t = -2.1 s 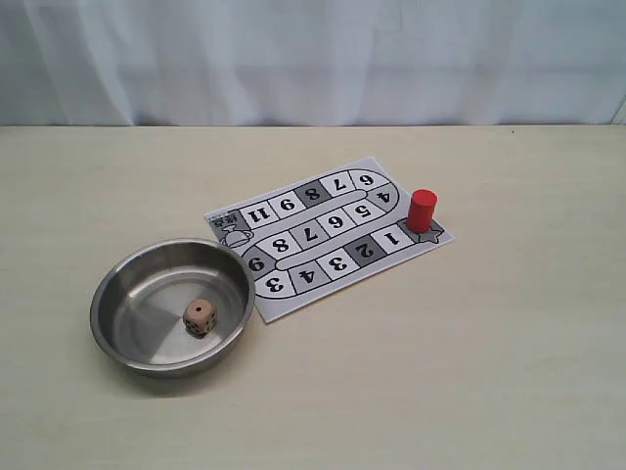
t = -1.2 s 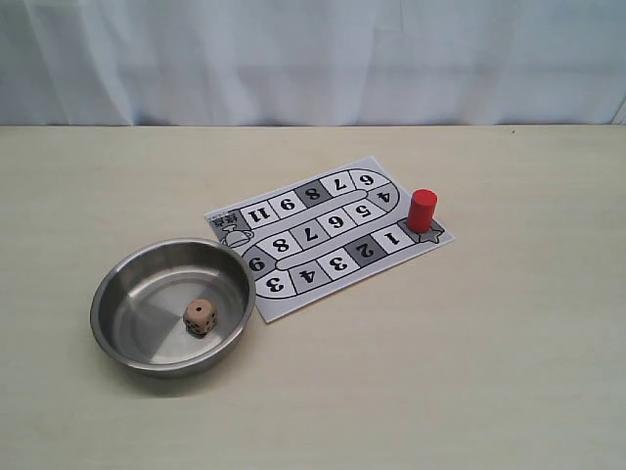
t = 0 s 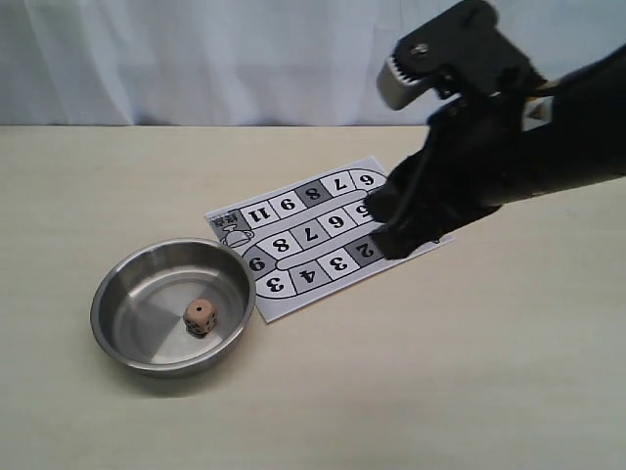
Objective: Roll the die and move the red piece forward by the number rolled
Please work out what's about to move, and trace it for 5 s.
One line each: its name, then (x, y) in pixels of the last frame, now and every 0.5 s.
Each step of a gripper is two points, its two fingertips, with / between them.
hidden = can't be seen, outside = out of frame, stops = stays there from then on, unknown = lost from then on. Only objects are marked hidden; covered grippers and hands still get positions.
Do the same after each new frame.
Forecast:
wooden die: (200, 317) (200, 317) (200, 317) hidden hidden hidden hidden hidden hidden hidden (619, 280)
robot's right gripper: (365, 211)/(399, 180) (221, 258)/(260, 218) (171, 315)/(211, 269) (160, 324)/(203, 275) (178, 338)/(218, 291) (185, 332)/(211, 301) (168, 256)/(193, 231) (352, 205)/(377, 192) (555, 261)/(585, 248) outside (610, 281)/outside

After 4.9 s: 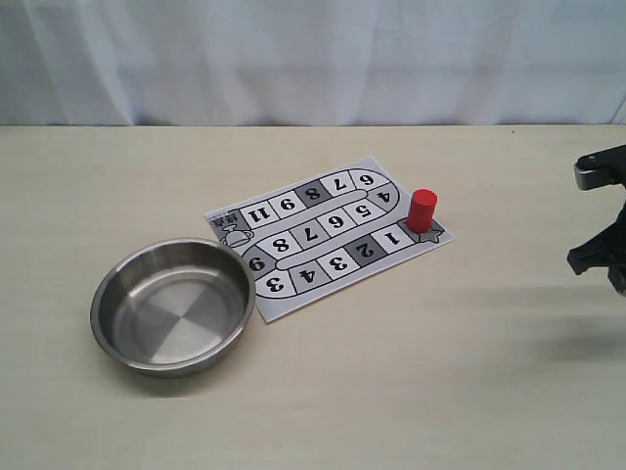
wooden die: (624, 280) (597, 281) (473, 285) (349, 289) (275, 291) stops
robot's right gripper: (619, 280)/outside (583, 280)/(614, 273) (472, 262)/(534, 259) (504, 275)/(573, 265) (509, 272)/(562, 264) (443, 274)/(446, 273) (341, 311)/(343, 308) (310, 315)/(312, 313) (311, 315)/(313, 312) (380, 234)/(427, 219) (400, 194)/(448, 182)

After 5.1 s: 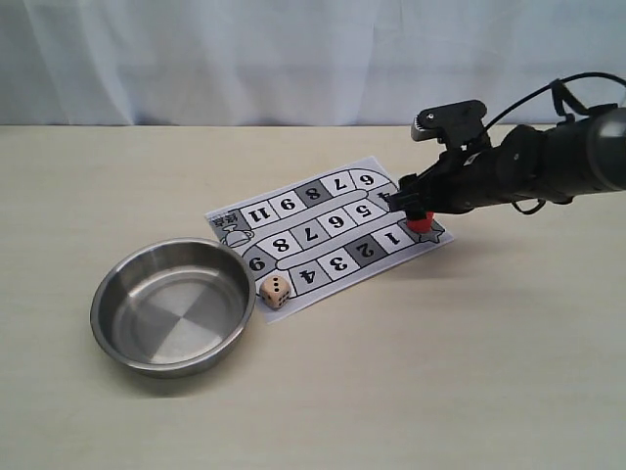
red cylindrical game piece: (422, 211) (422, 211) (422, 206) (402, 210) (388, 220) (373, 226) (358, 230) (350, 235) (345, 239) (340, 242) (336, 245)
robot's right gripper: (399, 202)/(447, 190) (405, 214)/(440, 205) (410, 201)/(437, 194) (389, 216)/(415, 208) (374, 230)/(399, 219) (365, 218)/(391, 207) (350, 237)/(374, 225) (327, 241)/(351, 226) (323, 253)/(347, 237) (320, 253)/(349, 234) (313, 234)/(354, 210)

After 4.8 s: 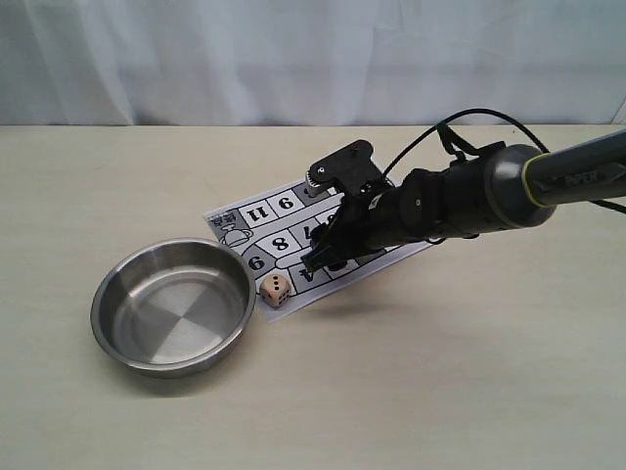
robot's right gripper: (315, 249)/(354, 223) (318, 183)/(348, 172) (398, 213)/(401, 212) (533, 237)/(536, 237) (556, 228)/(560, 228) outside outside outside outside outside outside

